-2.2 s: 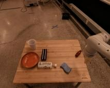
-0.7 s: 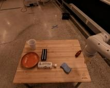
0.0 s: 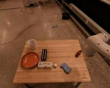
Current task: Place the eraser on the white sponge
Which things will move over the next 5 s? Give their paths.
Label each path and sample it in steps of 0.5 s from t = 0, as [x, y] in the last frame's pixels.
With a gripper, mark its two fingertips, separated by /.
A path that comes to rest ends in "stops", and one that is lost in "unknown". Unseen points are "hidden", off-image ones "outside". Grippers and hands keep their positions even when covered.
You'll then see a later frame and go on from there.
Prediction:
robot's right gripper: [84, 61]/[82, 54] [84, 61]/[82, 54] [82, 61]/[81, 54] [82, 61]/[80, 54] [83, 61]/[82, 54] [83, 61]/[81, 54] [83, 61]/[81, 54] [79, 61]/[77, 54] [81, 61]/[79, 54] [80, 61]/[78, 54] [79, 61]/[76, 54]

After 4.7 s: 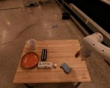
black eraser with white stripes: [44, 55] [44, 55] [44, 55] [44, 55] [44, 55] [44, 55] [44, 55] [45, 55] [46, 54] [46, 54] [47, 54]
robot's right gripper: [82, 61]/[79, 54] [79, 61]/[76, 54] [78, 61]/[75, 54] [78, 61]/[72, 50] [66, 57]/[58, 47] [57, 54]/[48, 48] [52, 55]/[43, 50] [49, 56]/[40, 52] [48, 56]/[39, 53] [47, 57]/[41, 54] [46, 56]/[42, 54]

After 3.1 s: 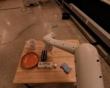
black eraser with white stripes: [44, 55] [45, 55] [46, 54] [46, 54] [47, 54] [48, 54] [49, 54] [50, 54] [50, 54] [51, 54] [52, 54]
robot's right gripper: [51, 55]/[42, 51] [49, 56]/[40, 52] [48, 56]/[39, 53] [47, 56]/[41, 54] [46, 55]/[42, 54] [47, 55]/[43, 54] [47, 55]/[44, 54] [49, 55]/[45, 53] [47, 54]/[44, 53] [49, 55]/[45, 53] [53, 55]/[49, 53]

